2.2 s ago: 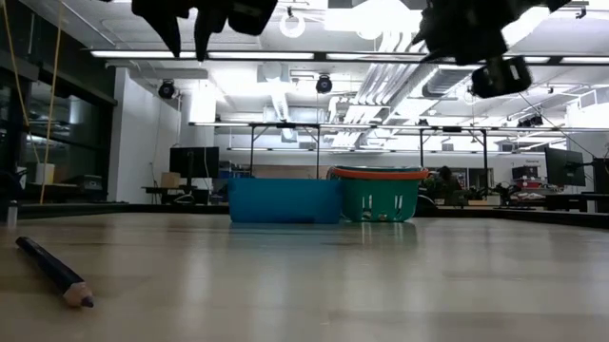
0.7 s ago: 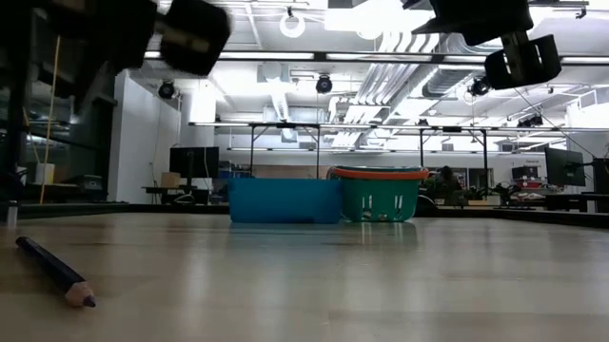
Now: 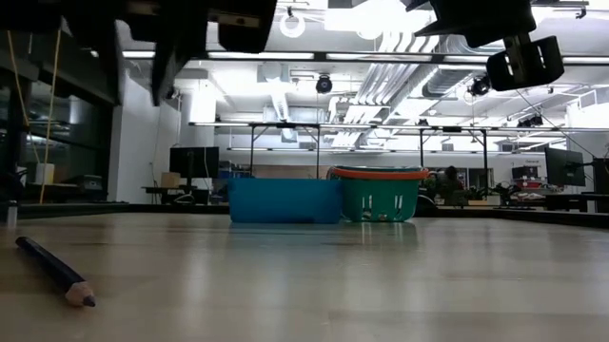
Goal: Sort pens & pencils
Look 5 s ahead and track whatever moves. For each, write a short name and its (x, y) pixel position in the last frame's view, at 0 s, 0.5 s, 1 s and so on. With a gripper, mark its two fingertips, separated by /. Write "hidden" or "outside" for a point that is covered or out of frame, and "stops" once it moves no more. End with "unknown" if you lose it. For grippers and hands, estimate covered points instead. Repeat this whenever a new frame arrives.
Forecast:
robot's left gripper: (157, 101)/(132, 101) (215, 126)/(196, 128) (236, 141)/(225, 139) (222, 140)/(215, 136) (246, 107)/(252, 100) (224, 86)/(237, 77) (237, 110)/(257, 100) (193, 112)/(218, 102) (167, 125)/(191, 118) (132, 138)/(155, 134) (99, 153)/(121, 151)
robot's right gripper: (408, 13)/(415, 32) (408, 14)/(414, 32) (391, 29)/(398, 45) (386, 56)/(390, 70) (439, 64)/(438, 75) (465, 67)/(461, 78) (486, 51)/(480, 63) (489, 49)/(482, 61) stops

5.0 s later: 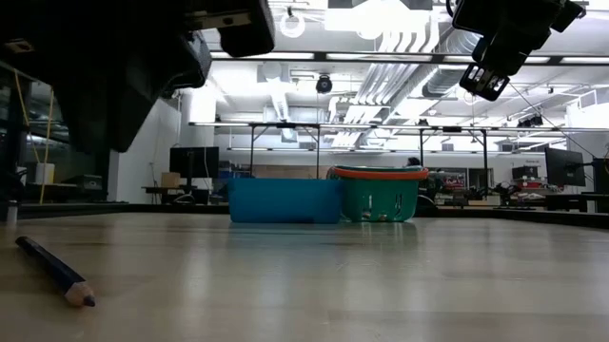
dark blue pencil: (54, 271) (54, 271) (54, 271) (54, 271) (54, 271) (54, 271) (54, 271) (54, 271) (54, 271) (41, 268) (28, 265)
robot's left gripper: (99, 153)/(121, 151) (73, 166)/(93, 166) (49, 199)/(66, 198) (18, 200)/(18, 201) (59, 201)/(48, 203) (78, 217)/(62, 219) (79, 221)/(57, 223) (104, 219)/(78, 221) (88, 218)/(53, 219) (69, 259)/(26, 264) (80, 265)/(40, 271)
robot's right gripper: (494, 48)/(486, 61) (493, 49)/(486, 61) (493, 53)/(486, 65) (455, 55)/(451, 67) (431, 63)/(429, 74) (422, 72)/(421, 82) (418, 78)/(417, 88) (415, 83)/(415, 92) stops

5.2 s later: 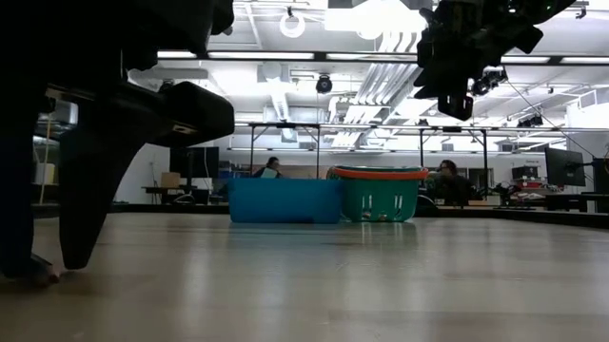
dark blue pencil: (23, 264) (34, 265) (19, 271) (34, 265) (86, 234) (183, 170) (276, 89) (328, 27) (353, 3) (379, 3) (384, 2)
robot's left gripper: (76, 265)/(35, 271) (58, 267)/(48, 269) (37, 290)/(6, 295) (33, 291)/(33, 291) (120, 249)/(116, 249) (243, 173)/(241, 173) (321, 81)/(320, 81) outside outside outside outside
robot's right gripper: (414, 87)/(415, 96) (414, 87)/(415, 96) (414, 87)/(415, 96) (414, 87)/(415, 96) (414, 87)/(415, 96) (414, 87)/(415, 96) (415, 80)/(415, 89) (422, 59)/(421, 68) (438, 4)/(434, 14) outside outside

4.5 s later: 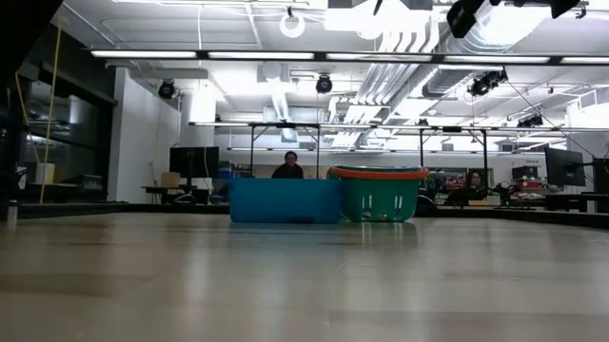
dark blue pencil: (379, 3) (384, 2) hidden hidden hidden hidden hidden hidden (396, 2) (381, 48) (368, 101)
robot's right gripper: outside outside outside outside outside outside outside outside outside (370, 48)/(370, 49) (359, 112)/(359, 113)

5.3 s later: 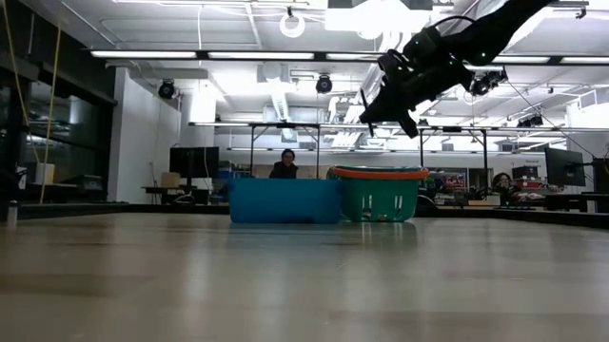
dark blue pencil: (366, 112) (375, 128) (369, 144) (366, 153) (369, 155) hidden hidden hidden hidden hidden hidden
robot's left gripper: outside outside outside (178, 10)/(175, 4) (177, 33)/(174, 27) (174, 52)/(172, 48) (173, 71)/(169, 71) (156, 134)/(149, 136) stops
robot's right gripper: (359, 118)/(360, 118) (368, 132)/(369, 133) (364, 156)/(364, 156) (359, 158)/(360, 159) (362, 161)/(365, 164) (354, 143)/(359, 151) (354, 89)/(357, 99) (374, 26)/(374, 38) outside outside outside

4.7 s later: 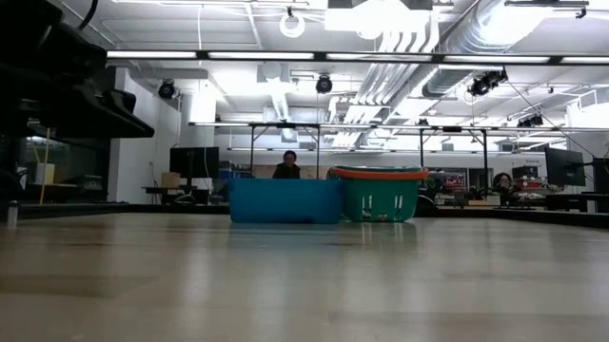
robot's right gripper: outside outside outside (497, 21)/(501, 26) (467, 44)/(470, 50) (442, 73)/(444, 77) (443, 93)/(443, 96) (447, 100)/(445, 104) (458, 104)/(453, 109) (477, 141)/(470, 145) (488, 163)/(479, 167)

